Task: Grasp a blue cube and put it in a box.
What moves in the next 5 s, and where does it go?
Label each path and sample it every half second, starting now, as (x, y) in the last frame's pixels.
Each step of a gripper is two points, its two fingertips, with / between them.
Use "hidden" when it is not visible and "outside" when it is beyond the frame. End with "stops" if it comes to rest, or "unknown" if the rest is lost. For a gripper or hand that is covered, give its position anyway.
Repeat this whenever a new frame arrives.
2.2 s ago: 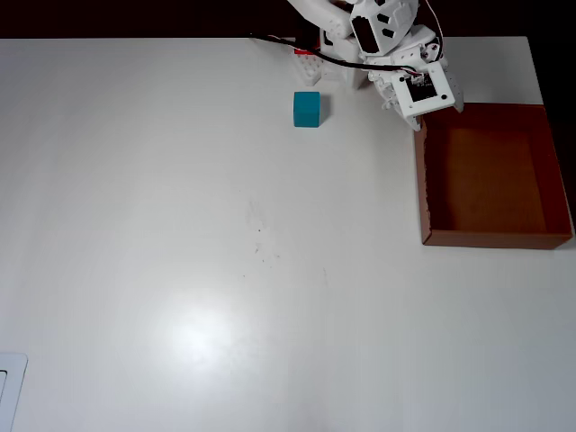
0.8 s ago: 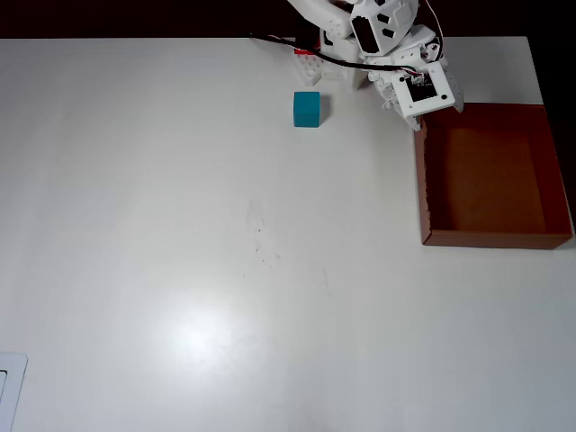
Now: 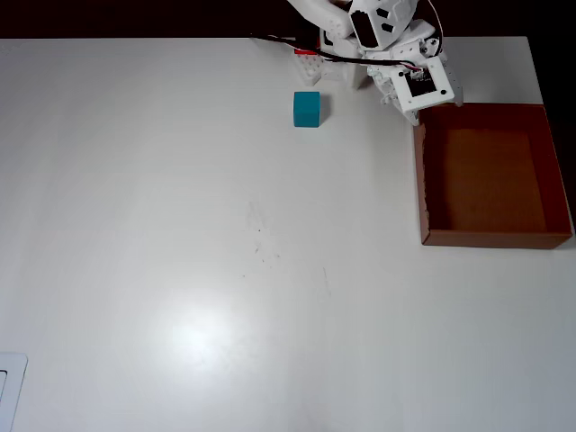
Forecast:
white robot gripper: (417, 125)/(460, 106) (388, 113)/(434, 100) (359, 102)/(408, 94) (329, 90)/(382, 88) (312, 89)/(364, 87) (294, 89)/(346, 87) (285, 97)/(334, 98) (285, 105)/(330, 106) (286, 108)/(329, 109) (286, 110)/(325, 113) (287, 111)/(322, 115)

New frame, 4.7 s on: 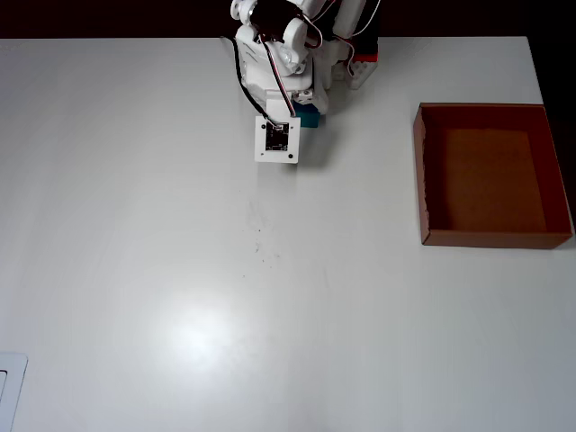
blue cube: (306, 110) (303, 110) (300, 112) (299, 114) (298, 116) (339, 115) (391, 113) (448, 116) (487, 130) (485, 150) (483, 166)
white robot gripper: (286, 111)/(324, 114) (287, 111)/(320, 115) (286, 112)/(317, 117) (285, 114)/(317, 119) (283, 117)/(316, 122) (322, 116)/(359, 119) (372, 116)/(412, 116) (429, 121)/(471, 116) (470, 137)/(509, 127) (468, 156)/(504, 146) (467, 171)/(502, 160)

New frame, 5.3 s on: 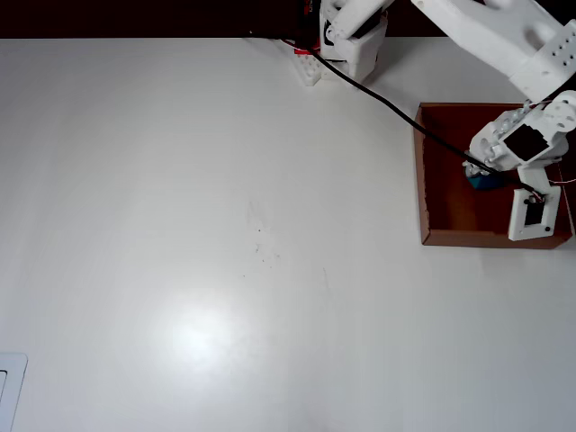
white robot gripper: (469, 175)/(504, 165) (472, 178)/(513, 163) (469, 167)/(514, 153) (467, 157)/(515, 143) (465, 146)/(517, 132) (456, 135)/(511, 122) (446, 124)/(505, 113) (437, 115)/(498, 103) (431, 112)/(492, 98) (419, 127)/(478, 114) (414, 137)/(469, 122)

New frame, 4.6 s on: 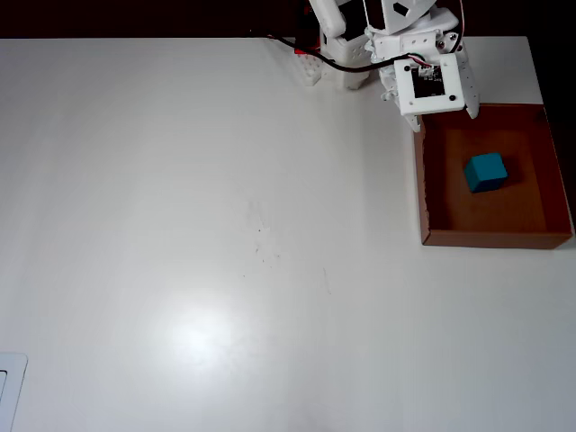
white robot gripper: (417, 131)/(474, 118) (414, 138)/(467, 123) (412, 143)/(462, 127) (414, 143)/(462, 125) (414, 136)/(461, 117) (412, 134)/(459, 115) (411, 132)/(457, 113) stops

